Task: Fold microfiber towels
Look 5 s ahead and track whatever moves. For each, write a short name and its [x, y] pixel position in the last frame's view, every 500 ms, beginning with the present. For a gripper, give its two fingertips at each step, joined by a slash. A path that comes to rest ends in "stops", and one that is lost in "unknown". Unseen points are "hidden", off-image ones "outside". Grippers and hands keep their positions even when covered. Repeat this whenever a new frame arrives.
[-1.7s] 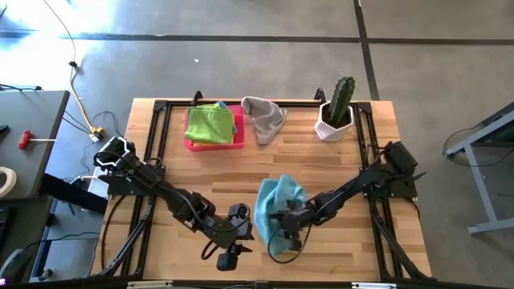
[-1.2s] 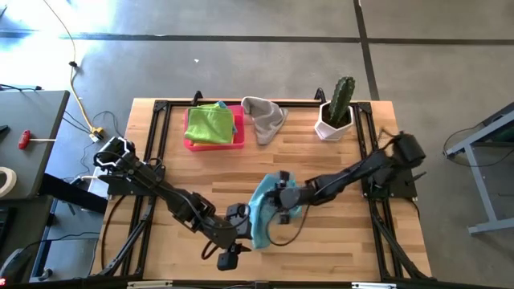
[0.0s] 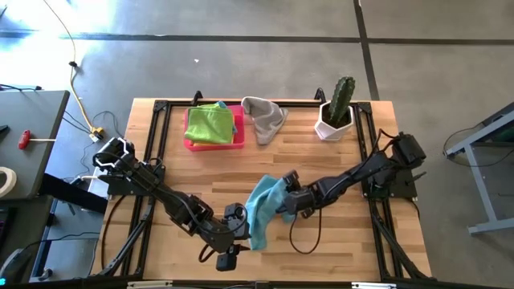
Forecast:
blue microfiber towel: [267, 208] [267, 208] [267, 208] [268, 208] [268, 207] [269, 203] [269, 198] stops
robot's left gripper: [251, 238]/[250, 249] [250, 238]/[249, 249] [252, 233]/[251, 244] [258, 221]/[258, 231] [269, 200]/[274, 209] [270, 205]/[276, 213] [270, 211]/[275, 218] [279, 220]/[282, 229] [277, 223]/[278, 231] [279, 225]/[279, 227] [271, 234]/[271, 234]
robot's right gripper: [288, 196]/[286, 190] [285, 191]/[285, 190] [286, 195]/[286, 195] [287, 208]/[287, 208] [283, 193]/[283, 193] [280, 177]/[280, 177] [273, 164]/[273, 164] [277, 161]/[277, 161] [277, 162]/[277, 162] [277, 165]/[277, 165] [289, 168]/[289, 168]

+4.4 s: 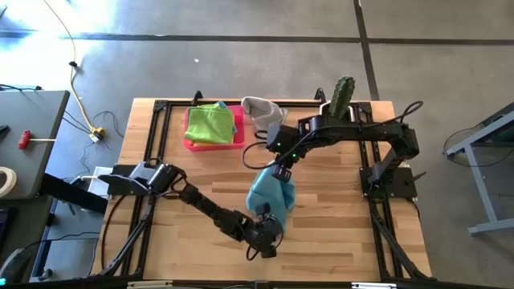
blue microfiber towel: [271, 198] [272, 199] [269, 198] [262, 179] [257, 158] [253, 140] [255, 173] [260, 201] [259, 214] [257, 206] [258, 203]
robot's left gripper: [279, 224]/[280, 229] [276, 235]/[276, 235] [242, 207]/[242, 207] [227, 166]/[228, 166] [216, 143]/[216, 143] [210, 117]/[210, 117] [227, 181]/[227, 181] [232, 234]/[232, 234] [232, 251]/[232, 251] [227, 229]/[227, 229] [220, 211]/[220, 211]
robot's right gripper: [277, 164]/[277, 164] [285, 170]/[285, 170] [301, 176]/[301, 176] [305, 151]/[305, 151] [312, 147]/[312, 147] [303, 121]/[303, 121] [303, 178]/[303, 178] [306, 216]/[306, 216] [307, 230]/[307, 230] [300, 206]/[300, 206] [292, 185]/[292, 185]

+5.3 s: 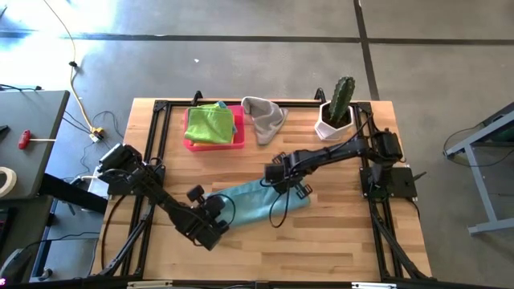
blue microfiber towel: [259, 201] [258, 201] [258, 199] [258, 199] [258, 198] [259, 197] [259, 200] [259, 208] [259, 208] [262, 207] [272, 202]
robot's left gripper: [219, 203]/[219, 203] [216, 194]/[216, 194] [214, 191]/[214, 191] [209, 188]/[212, 193] [205, 181]/[207, 187] [215, 203]/[215, 205] [214, 214]/[214, 214] [219, 229]/[219, 229] [220, 227]/[220, 227] stops
robot's right gripper: [289, 179]/[289, 179] [288, 173]/[288, 173] [286, 171]/[286, 171] [293, 174]/[292, 167] [296, 177]/[296, 170] [300, 180]/[303, 176] [302, 184]/[306, 180] [296, 182]/[303, 178] [291, 188]/[298, 183] [292, 192]/[294, 190] [303, 186]/[303, 186]

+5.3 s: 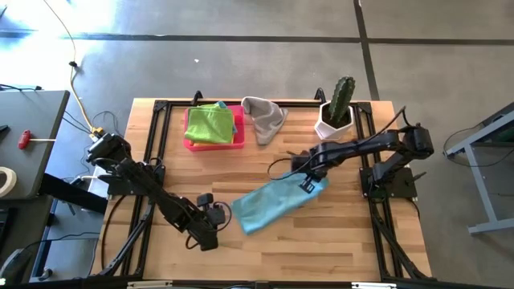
blue microfiber towel: [278, 199] [275, 202] [268, 206] [265, 207] stops
robot's left gripper: [221, 223]/[221, 223] [225, 216]/[225, 216] [227, 210]/[227, 210] [228, 210]/[228, 210] [229, 210]/[229, 210] [230, 211]/[230, 211] [235, 215]/[235, 216] [231, 217]/[234, 221] [234, 212]/[239, 216] [235, 211]/[241, 214] [236, 218]/[242, 220]
robot's right gripper: [314, 176]/[314, 176] [304, 178]/[304, 178] [278, 195]/[278, 195] [262, 206]/[262, 206] [256, 209]/[257, 209] [257, 210]/[261, 200] [278, 188]/[279, 178] [294, 188]/[296, 179] [304, 184]/[304, 175] [310, 180]/[310, 171] [310, 180]/[311, 172]

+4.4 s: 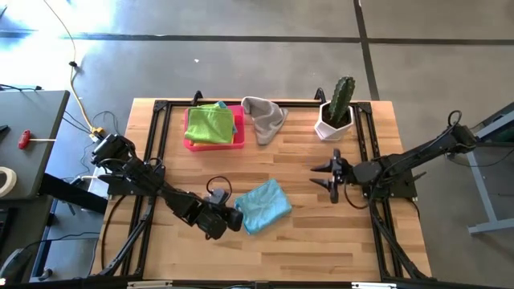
blue microfiber towel: [263, 206] [263, 206] [263, 206] [263, 206] [265, 203] [267, 200] [260, 173] [252, 146] [241, 124] [220, 121] [210, 120]
robot's left gripper: [235, 211]/[241, 214] [236, 216]/[242, 219] [236, 221]/[242, 220] [239, 216]/[249, 215] [245, 210]/[256, 208] [249, 199]/[255, 200] [260, 190]/[260, 190] [267, 147]/[267, 147] [234, 120]/[234, 120] [205, 113]/[205, 113] [195, 112]/[195, 112]

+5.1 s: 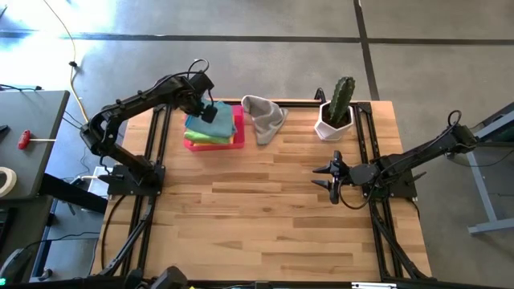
gray microfiber towel: [265, 118] [265, 118] [265, 118] [265, 118] [265, 118] [265, 122] [264, 129] [261, 153] [258, 192] [257, 200] [256, 200]
robot's left gripper: [195, 111]/[196, 111] [195, 115]/[200, 118] [205, 106]/[213, 110] [252, 112]/[259, 120] [263, 125]/[266, 134] [260, 137]/[262, 146] [256, 139]/[257, 149] [255, 171]/[255, 180] [252, 212]/[249, 222] [253, 228]/[250, 240] [252, 235]/[250, 247]

